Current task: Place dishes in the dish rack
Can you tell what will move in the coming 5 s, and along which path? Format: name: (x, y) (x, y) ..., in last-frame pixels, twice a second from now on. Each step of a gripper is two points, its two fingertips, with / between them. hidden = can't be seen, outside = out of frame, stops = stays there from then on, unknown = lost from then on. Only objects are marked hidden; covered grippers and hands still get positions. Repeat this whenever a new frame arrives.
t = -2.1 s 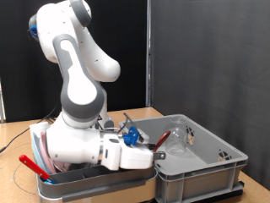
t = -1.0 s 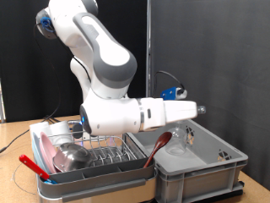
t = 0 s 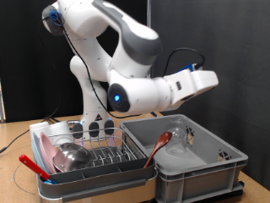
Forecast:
robot gripper: (213, 82)/(192, 83) (214, 84)/(189, 85) (207, 88)/(181, 89) (198, 94)/(173, 96) (194, 111)/(169, 112) (190, 120)/(166, 121) (189, 122)/(164, 122) (189, 123)/(164, 124) (189, 125)/(164, 125) (188, 125)/(164, 125) (186, 125)/(161, 125)

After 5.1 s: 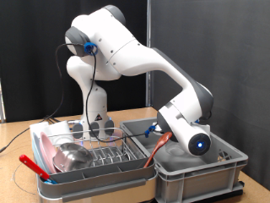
clear glass carafe: (176, 137) (176, 137) (175, 137) (175, 136) (173, 135) (174, 133) (182, 119) (185, 107) (175, 104) (160, 92) (145, 86)
robot gripper: (185, 125)/(161, 125) (184, 125)/(161, 125) (183, 125)/(162, 125) (180, 126)/(166, 126) (179, 125)/(167, 125) (180, 123)/(168, 123) (188, 110)/(176, 110) (191, 97)/(179, 97) (180, 93)/(169, 94) (165, 81)/(154, 82) (150, 75)/(140, 77)

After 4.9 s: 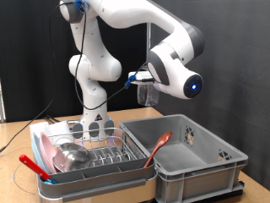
clear glass carafe: (148, 87) (132, 85) (122, 84) (112, 83) (105, 86) (103, 87) (97, 89) (95, 96) (93, 103) (91, 109) (92, 114)
robot gripper: (153, 76)/(143, 77) (138, 74)/(127, 76) (128, 73)/(117, 74) (118, 72)/(107, 73) (111, 75)/(99, 76) (108, 76)/(97, 77) (103, 78)/(91, 79) (101, 85)/(89, 86) (100, 92)/(87, 92) (98, 98)/(86, 98) (98, 103)/(86, 103)

